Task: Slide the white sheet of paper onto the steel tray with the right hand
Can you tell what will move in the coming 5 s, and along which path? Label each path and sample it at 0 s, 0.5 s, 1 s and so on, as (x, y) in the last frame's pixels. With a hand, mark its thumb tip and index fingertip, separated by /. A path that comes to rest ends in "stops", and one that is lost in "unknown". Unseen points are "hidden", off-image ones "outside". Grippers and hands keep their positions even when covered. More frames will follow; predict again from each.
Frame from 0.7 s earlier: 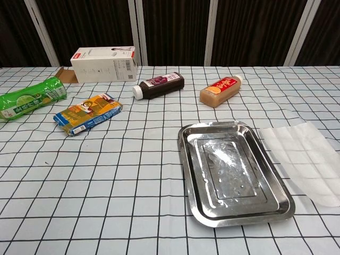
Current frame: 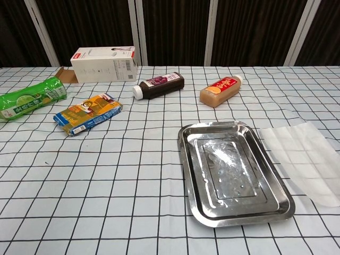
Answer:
white sheet of paper: (308, 163) (308, 163) (308, 163) (308, 163) (308, 163) (307, 161) (303, 159) (299, 156) (299, 154) (298, 145) (274, 120)
five-fingered robot hand: outside (339, 173)/(335, 139) (339, 179)/(338, 151) outside outside (339, 192)/(339, 186) (339, 189)/(339, 184) (339, 184)/(339, 180) (335, 181)/(338, 177) (329, 164)/(335, 161) (313, 126)/(322, 123)

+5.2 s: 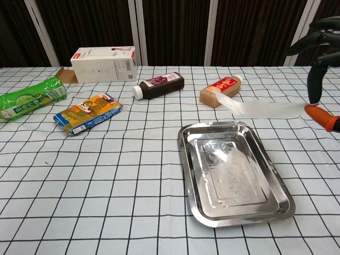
white sheet of paper: (258, 108) (242, 165) (236, 167) (233, 176) (240, 171) (248, 160) (248, 170) (242, 171) (240, 169) (231, 170) (227, 171)
five-fingered robot hand: (305, 108)/(314, 104) (279, 182)/(285, 178) (268, 191)/(272, 186) (268, 198)/(273, 194) (276, 196)/(279, 192) (282, 184)/(285, 181) (285, 193)/(287, 190) (282, 199)/(281, 195) (280, 193)/(271, 188) (280, 182)/(246, 175) (290, 159)/(243, 137)

